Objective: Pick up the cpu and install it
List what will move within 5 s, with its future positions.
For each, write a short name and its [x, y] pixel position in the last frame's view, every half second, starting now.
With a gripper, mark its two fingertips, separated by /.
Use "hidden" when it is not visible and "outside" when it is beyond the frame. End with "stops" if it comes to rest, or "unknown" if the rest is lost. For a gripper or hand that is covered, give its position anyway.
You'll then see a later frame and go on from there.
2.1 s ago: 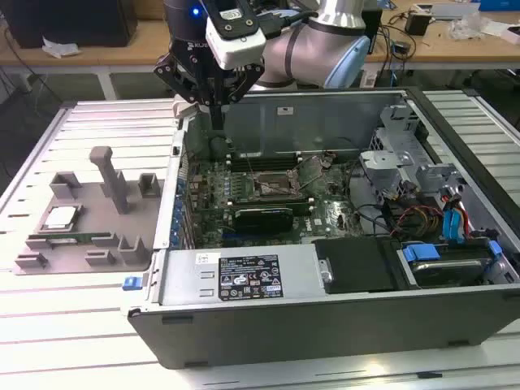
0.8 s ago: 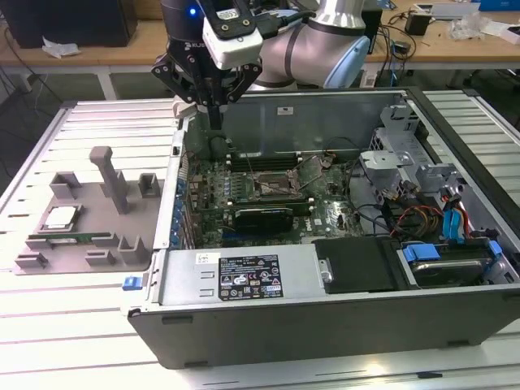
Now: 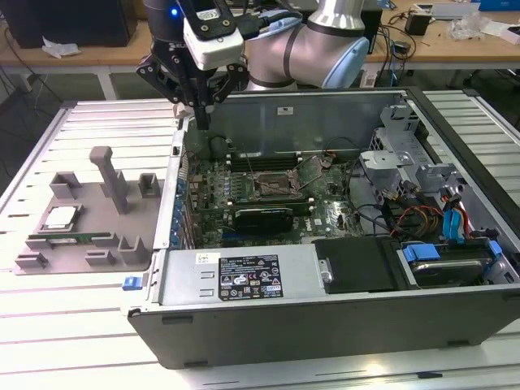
gripper: [207, 127]/[207, 127] [201, 127]/[201, 127] [196, 127]/[196, 127] [190, 127]/[190, 127] [186, 127]/[185, 127] [180, 127]/[179, 127] [172, 128]/[171, 128] [165, 128]/[165, 128] [157, 128]/[157, 128] [149, 128]/[149, 128] [139, 128]/[138, 128]

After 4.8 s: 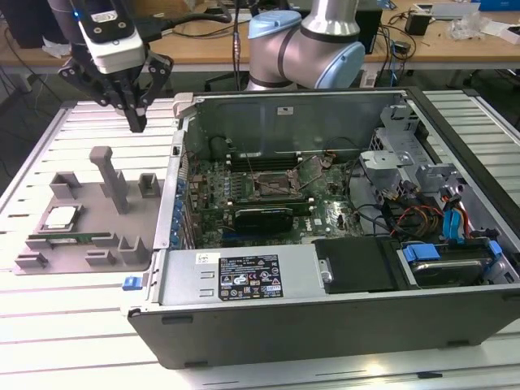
gripper: [142, 128]/[141, 128] [134, 128]/[134, 128] [126, 128]/[126, 128] [116, 129]/[116, 129] [109, 129]/[108, 129] [98, 129]/[97, 129] [89, 129]/[89, 129] [83, 130]/[82, 130] [76, 131]/[75, 131] [67, 134]/[67, 134] [63, 141]/[62, 141]

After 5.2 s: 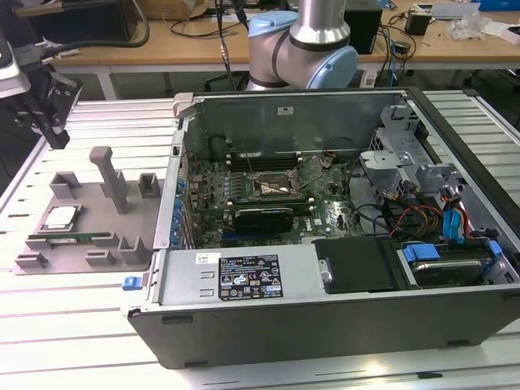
gripper: [62, 143]/[61, 143] [61, 148]/[61, 148] [63, 150]/[62, 150] [63, 151]/[62, 151] [59, 155]/[59, 155] [58, 159]/[58, 159] [58, 160]/[58, 160] [58, 160]/[58, 160] [58, 161]/[58, 161] [56, 162]/[56, 162] [54, 163]/[54, 163]

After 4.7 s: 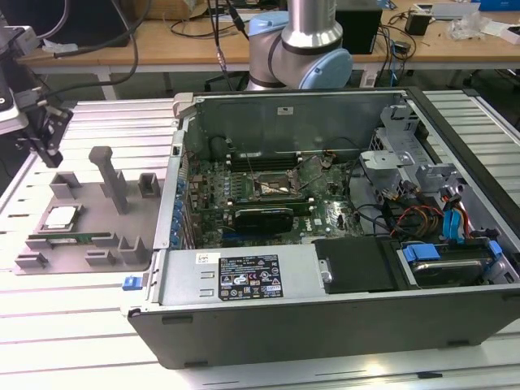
gripper: [55, 162]/[55, 162] [53, 164]/[53, 164] [50, 165]/[50, 165] [47, 168]/[47, 168] [46, 174]/[45, 174] [46, 177]/[46, 177] [47, 179]/[46, 179] [49, 184]/[48, 184] [50, 188]/[50, 188] [51, 194]/[51, 194] [52, 201]/[52, 201]

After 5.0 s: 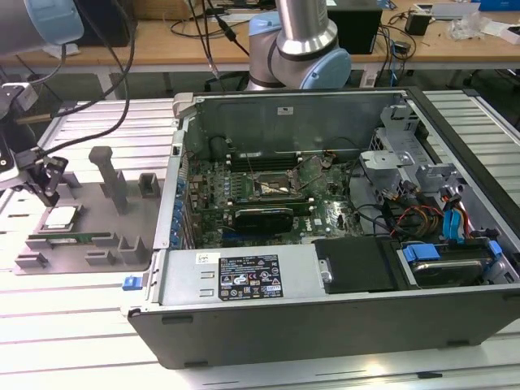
gripper: [52, 201]/[52, 201] [54, 206]/[53, 206] [55, 209]/[55, 209] [55, 210]/[55, 210] [58, 210]/[52, 210] [67, 209]/[43, 209] [72, 208]/[36, 208] [75, 214]/[41, 214] [78, 216]/[43, 217] stops

